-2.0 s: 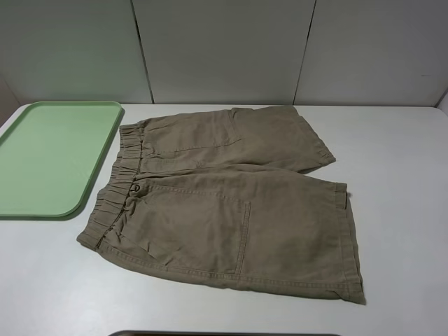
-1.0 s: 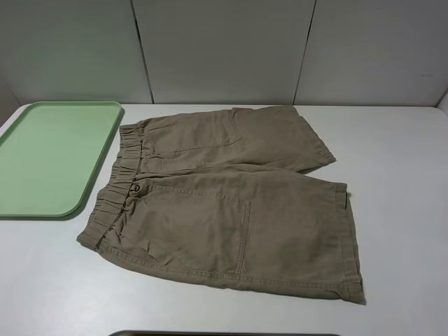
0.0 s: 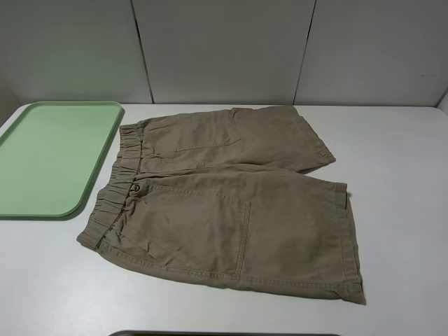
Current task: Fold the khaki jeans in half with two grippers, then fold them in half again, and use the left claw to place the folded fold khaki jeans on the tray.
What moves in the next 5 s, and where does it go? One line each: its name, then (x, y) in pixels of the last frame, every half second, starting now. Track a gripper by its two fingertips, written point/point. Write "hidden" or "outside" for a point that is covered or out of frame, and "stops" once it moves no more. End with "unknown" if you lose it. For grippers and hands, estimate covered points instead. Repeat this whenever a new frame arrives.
left gripper: outside outside outside outside (67, 154)/(39, 100) (74, 180)/(57, 116) (81, 205)/(74, 132) (90, 211)/(83, 139) (99, 207)/(87, 141) (107, 217)/(97, 156) (108, 215)/(97, 154)
right gripper: outside outside outside (400, 229)/(445, 161) (390, 255)/(432, 178) (375, 266)/(407, 190) (360, 277)/(382, 201) (344, 292)/(362, 219) (327, 309)/(342, 240) (322, 313)/(335, 247) (322, 311)/(331, 252)

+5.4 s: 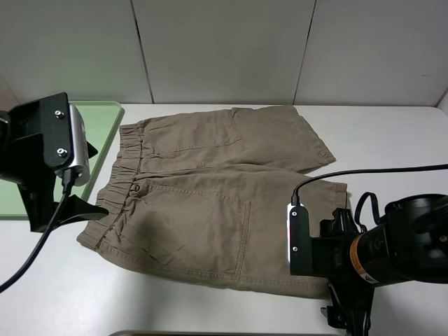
khaki shorts: (235, 203) (233, 200) (232, 198) (232, 198) (232, 198) (231, 196) (231, 194) (229, 174) (225, 150) (216, 138) (209, 136)
left gripper: (109, 213)/(98, 152) (112, 223)/(101, 166) (113, 237)/(104, 183) (104, 261)/(106, 212) (107, 253)/(110, 223) (111, 244)/(113, 224) (115, 234)/(116, 224) (117, 193)/(117, 187) (114, 151)/(113, 146) (108, 134)/(107, 128) (104, 130)/(102, 125)
right gripper: (321, 310)/(328, 255) (326, 291)/(329, 265) (329, 279)/(330, 270) (329, 277)/(330, 270) (328, 275)/(328, 268) (328, 270)/(329, 263) (329, 264)/(330, 257) (316, 207)/(317, 200) (301, 138)/(302, 132) (296, 102)/(297, 97) (290, 94)/(292, 89)

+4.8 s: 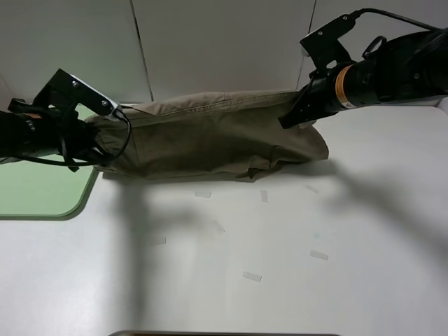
left gripper: (104, 132)/(104, 126) (106, 126)/(102, 117) (112, 105)/(106, 83) (106, 72)/(98, 44) outside outside outside outside outside outside outside
right gripper: (296, 97)/(298, 92) (281, 89)/(280, 83) (280, 84)/(271, 69) (291, 67)/(281, 53) outside outside outside outside outside outside (398, 2)/(434, 0)

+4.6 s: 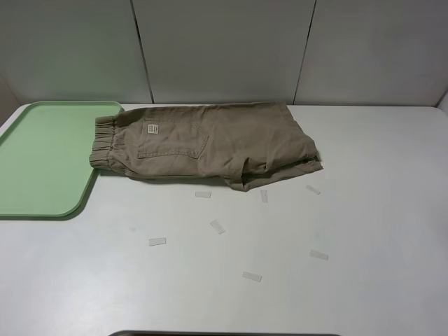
khaki shorts: (210, 144) (210, 144) (210, 144) (210, 144) (210, 144) (210, 144) (210, 144) (210, 144) (215, 145) (229, 147) (281, 141)
right gripper: outside (398, 2)/(434, 0) (290, 62)/(348, 70) (262, 98)/(308, 100) (257, 119)/(296, 117) (272, 128)/(306, 124) (278, 135)/(310, 131) (282, 141)/(300, 138) (292, 143)/(297, 141) (308, 140)/(312, 138) (350, 112)/(355, 110)

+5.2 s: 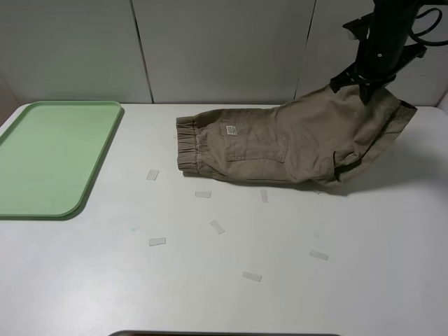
khaki shorts: (298, 139) (266, 141) (246, 144) (238, 145) stops
right gripper: (364, 103)/(369, 101) (277, 106)/(283, 104) (217, 117)/(229, 114) (183, 114)/(187, 103) (219, 88)/(210, 76) (291, 57)/(273, 49) (418, 37)/(394, 25) outside outside outside outside

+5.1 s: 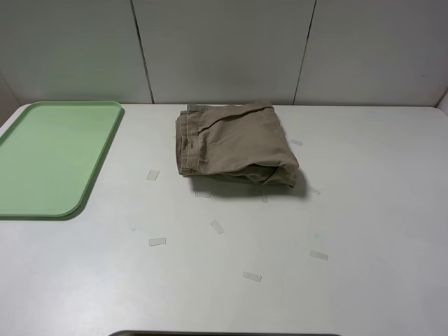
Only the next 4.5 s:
left gripper: outside outside outside outside outside (189, 134)/(153, 149) (194, 135)/(161, 150) (203, 136)/(174, 151) (211, 137)/(187, 152) (209, 141)/(197, 150)

